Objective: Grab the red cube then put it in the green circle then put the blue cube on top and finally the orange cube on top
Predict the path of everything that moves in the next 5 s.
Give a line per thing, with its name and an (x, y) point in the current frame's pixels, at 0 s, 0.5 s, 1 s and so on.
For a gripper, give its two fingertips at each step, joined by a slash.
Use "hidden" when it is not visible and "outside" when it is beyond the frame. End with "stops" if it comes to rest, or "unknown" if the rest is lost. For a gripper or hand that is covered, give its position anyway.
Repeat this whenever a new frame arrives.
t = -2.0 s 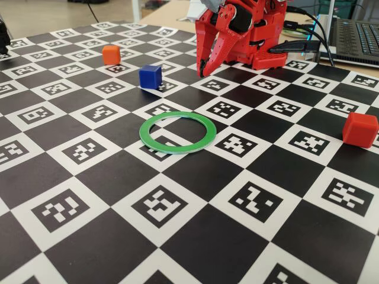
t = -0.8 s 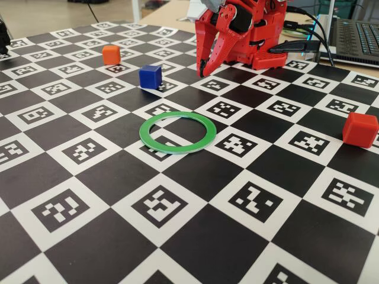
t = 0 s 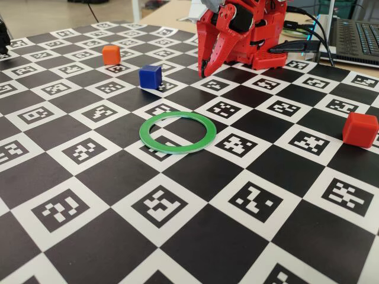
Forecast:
red robot gripper: (205, 77)/(201, 76) (216, 13)/(213, 12) outside (319, 12)/(326, 12) (345, 33)/(365, 39) (360, 102)/(378, 93) (355, 137)/(378, 121) (357, 142)/(378, 123) (359, 146)/(377, 125) (357, 148)/(374, 125) (355, 154)/(366, 128)

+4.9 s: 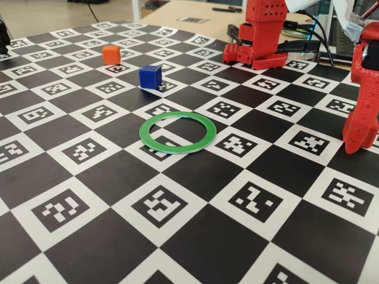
red cube: (361, 130) (361, 130) (361, 130) (361, 130) (360, 130) (331, 87) (251, 60) (181, 52) (190, 90) (185, 112) (182, 118)
red robot gripper: (349, 153)/(365, 128) (378, 156)/(369, 127) (374, 156)/(367, 128) (366, 156)/(363, 128) (358, 150)/(360, 129) (326, 104)/(333, 89) (238, 75)/(256, 63) (163, 66)/(190, 55) (174, 105)/(197, 91) (171, 127)/(193, 113) (166, 133)/(190, 119)

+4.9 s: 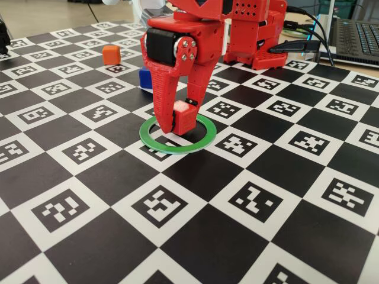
blue cube: (150, 77) (150, 77) (150, 77) (150, 77) (150, 77) (150, 77) (150, 77) (150, 77) (150, 75) (150, 68) (150, 60)
red robot gripper: (168, 133)/(190, 118) (162, 136)/(188, 120) (158, 135)/(189, 117) (153, 110)/(191, 92) (146, 73)/(182, 57) (139, 57)/(168, 43) (134, 63)/(163, 50) (130, 75)/(160, 62) (127, 83)/(158, 71) (133, 77)/(157, 65) (139, 70)/(156, 60)

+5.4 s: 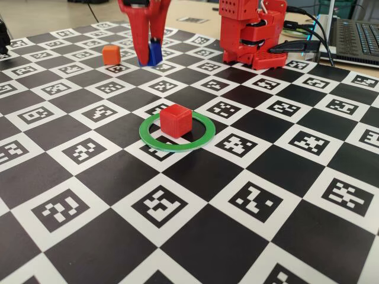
blue cube: (150, 54) (155, 8) (168, 43) (181, 78) (179, 93) (175, 97) stops
red robot gripper: (144, 65)/(155, 55) (144, 17)/(162, 8) (156, 53)/(177, 41) (168, 89)/(192, 75) (166, 105)/(188, 90) (163, 109)/(185, 94) (157, 80)/(183, 66) (147, 31)/(179, 19) (106, 15)/(147, 13) (83, 31)/(127, 33) (84, 45)/(126, 46)

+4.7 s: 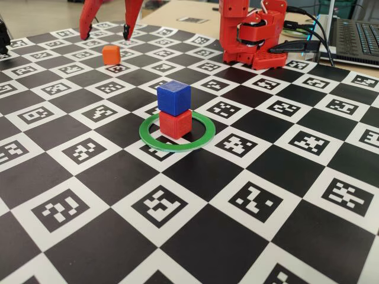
orange cube: (111, 55) (111, 55) (111, 55) (111, 55) (111, 55) (112, 55) (108, 43) (92, 2) (140, 15) (171, 34) (177, 63)
red robot gripper: (84, 40)/(127, 40) (83, 49)/(125, 49) (82, 55)/(124, 56) (81, 54)/(124, 57) (81, 53)/(124, 59) (86, 55)/(124, 60) (97, 48)/(119, 47) (83, 7)/(104, 3) (125, 24)/(152, 15) (154, 46)/(182, 34) (160, 76)/(187, 62)

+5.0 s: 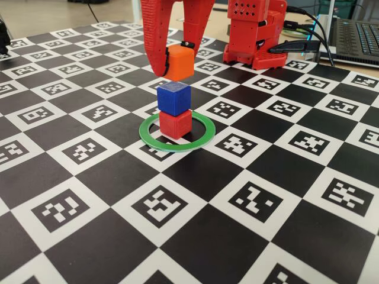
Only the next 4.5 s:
orange cube: (177, 63) (177, 72) (174, 73) stops
red robot gripper: (160, 76)/(187, 62) (162, 86)/(187, 71) (155, 90)/(184, 73) outside outside outside (181, 55)/(179, 54) (201, 73)/(198, 73) (205, 77)/(202, 76) (205, 77)/(202, 76)

